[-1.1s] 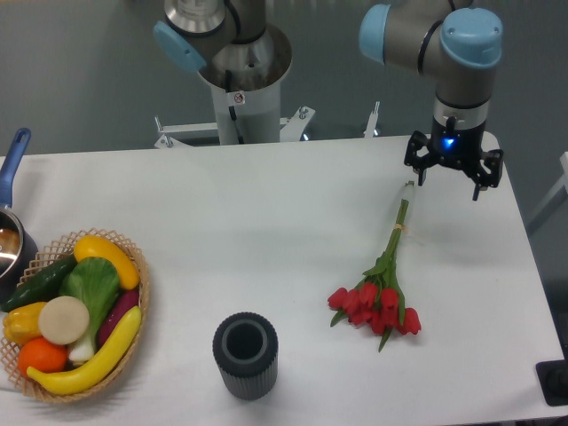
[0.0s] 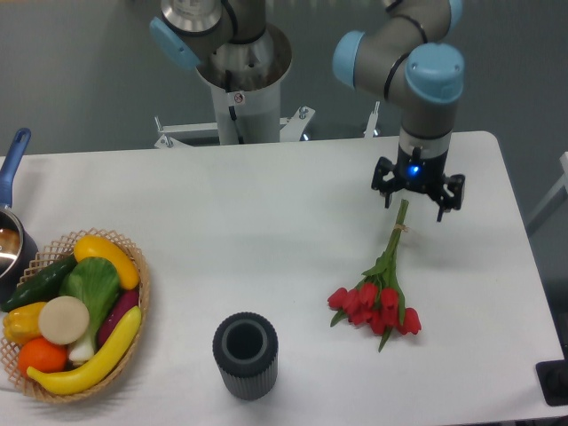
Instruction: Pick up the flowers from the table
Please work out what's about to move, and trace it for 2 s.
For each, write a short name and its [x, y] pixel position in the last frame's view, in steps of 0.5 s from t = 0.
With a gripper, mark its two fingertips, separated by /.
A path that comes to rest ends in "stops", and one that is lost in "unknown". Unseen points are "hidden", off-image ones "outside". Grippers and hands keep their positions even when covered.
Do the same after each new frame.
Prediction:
gripper: [439, 214]/[391, 203] [421, 246]/[377, 230] [413, 253]/[374, 237] [400, 252]/[381, 244] [393, 247]/[392, 247]

